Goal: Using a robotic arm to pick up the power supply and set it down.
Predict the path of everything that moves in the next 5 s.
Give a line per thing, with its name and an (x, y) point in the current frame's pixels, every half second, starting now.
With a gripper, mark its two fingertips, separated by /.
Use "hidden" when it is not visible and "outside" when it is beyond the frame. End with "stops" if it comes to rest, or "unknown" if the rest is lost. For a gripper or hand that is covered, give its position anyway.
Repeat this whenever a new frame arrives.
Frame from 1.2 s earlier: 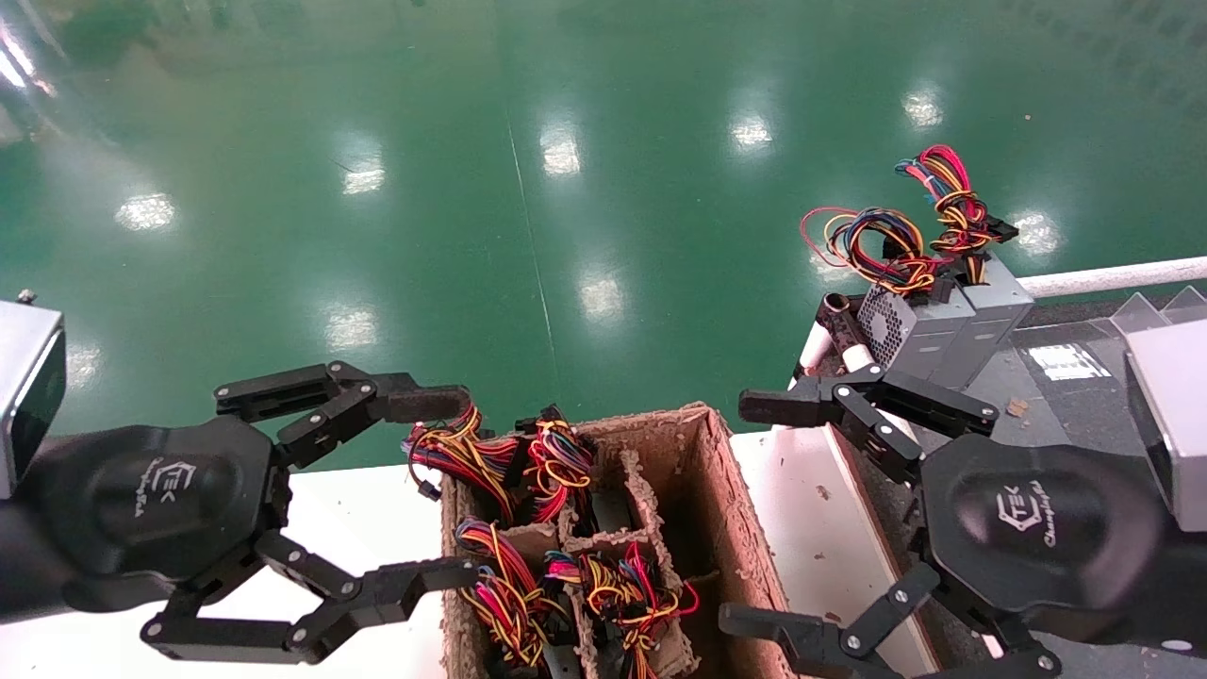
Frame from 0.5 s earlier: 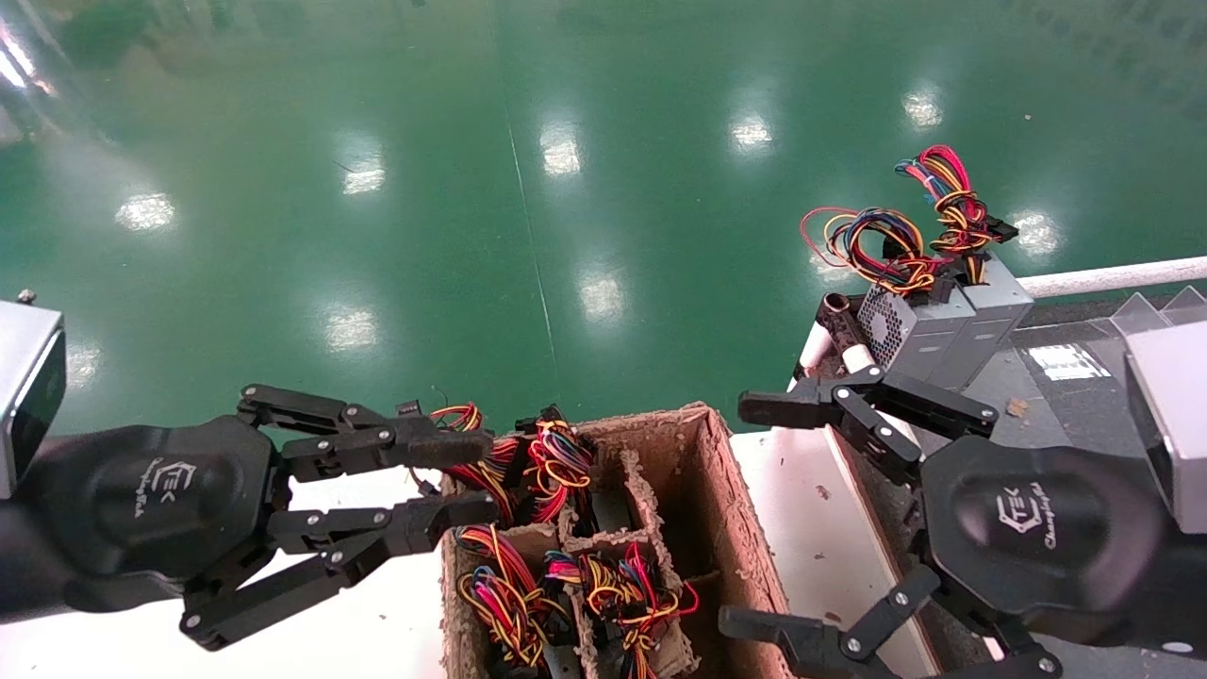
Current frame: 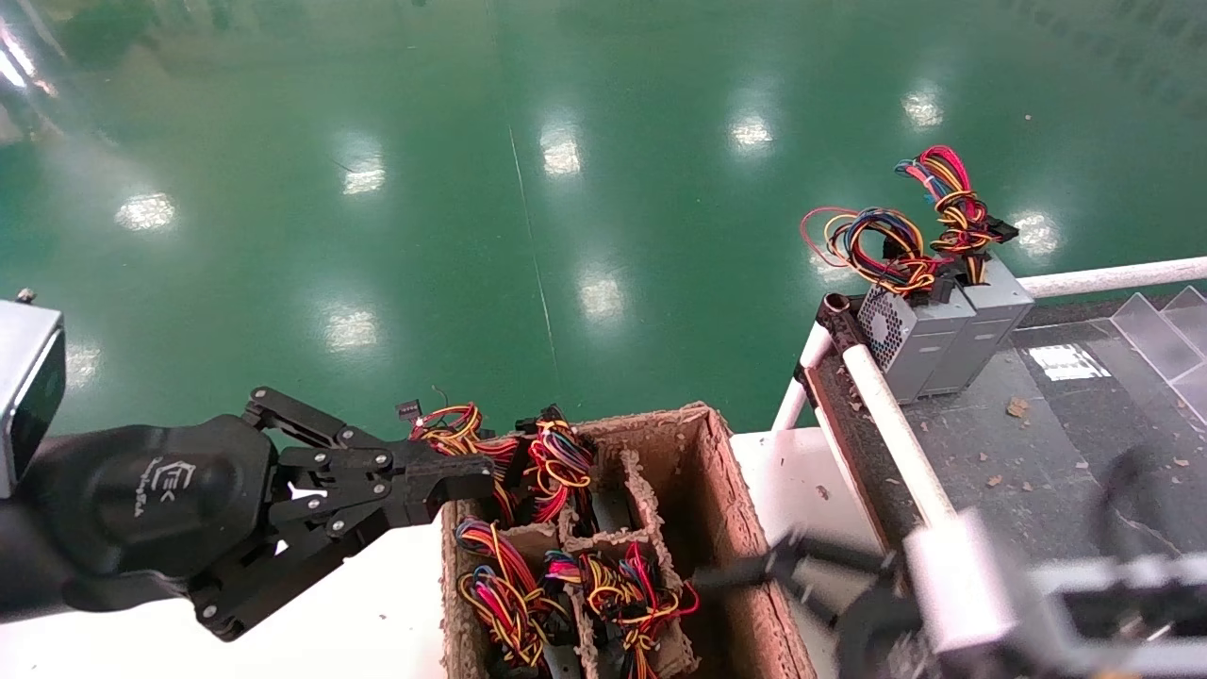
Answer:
gray power supply with colored cables: hidden hidden hidden hidden hidden (603, 664) (777, 492) (951, 361) (1090, 383) (1081, 367) (1050, 335)
robot's left gripper: (495, 488)/(495, 466) (495, 487)/(495, 467) (490, 519)/(489, 439) (471, 566)/(473, 406) (455, 591)/(460, 391) stops
robot's right gripper: outside/(695, 625) outside outside outside outside outside (786, 464)/(790, 447) (1032, 271)/(1040, 257) (1185, 280)/(1196, 269) (1138, 287)/(1148, 278) (1080, 243)/(1089, 234)

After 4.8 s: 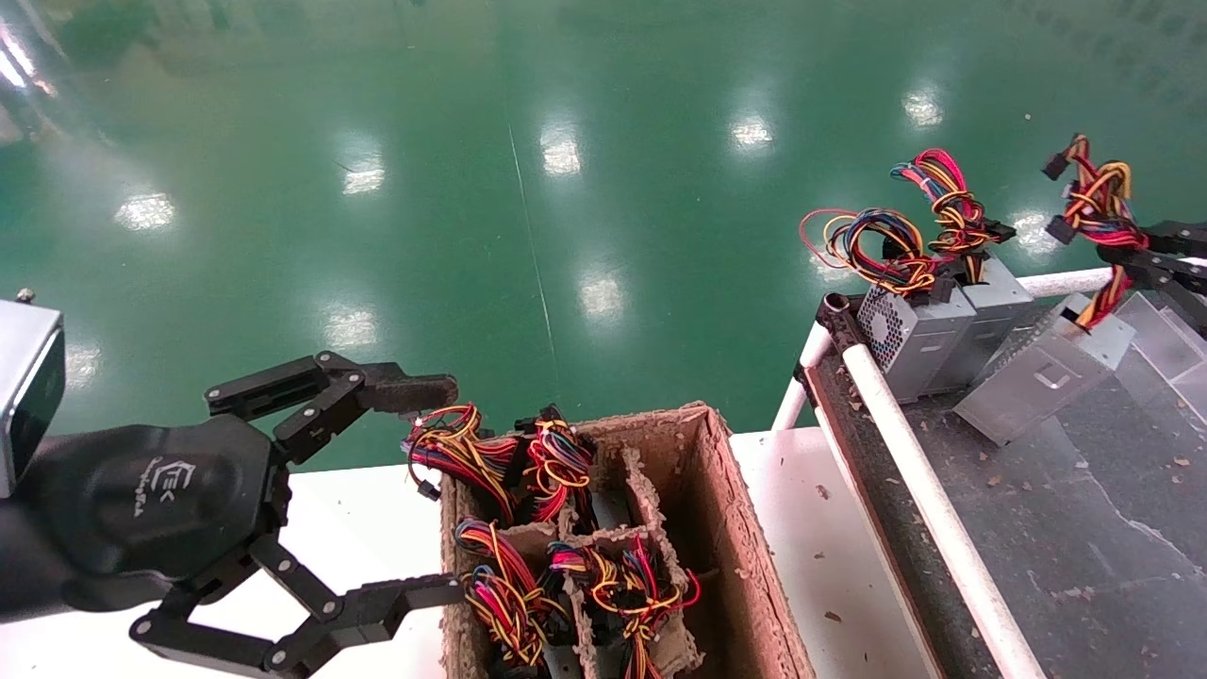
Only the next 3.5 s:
gray power supply with colored cables: (1054, 347) (1045, 317) (1028, 292) (1030, 302) stops
robot's right gripper: (1101, 261)/(1110, 252) (1052, 220)/(1061, 211) (1013, 202)/(1021, 193) (1021, 230)/(1035, 214) (1043, 204)/(1083, 166) (992, 201)/(1051, 139) (909, 248)/(962, 172) (819, 351)/(855, 256)

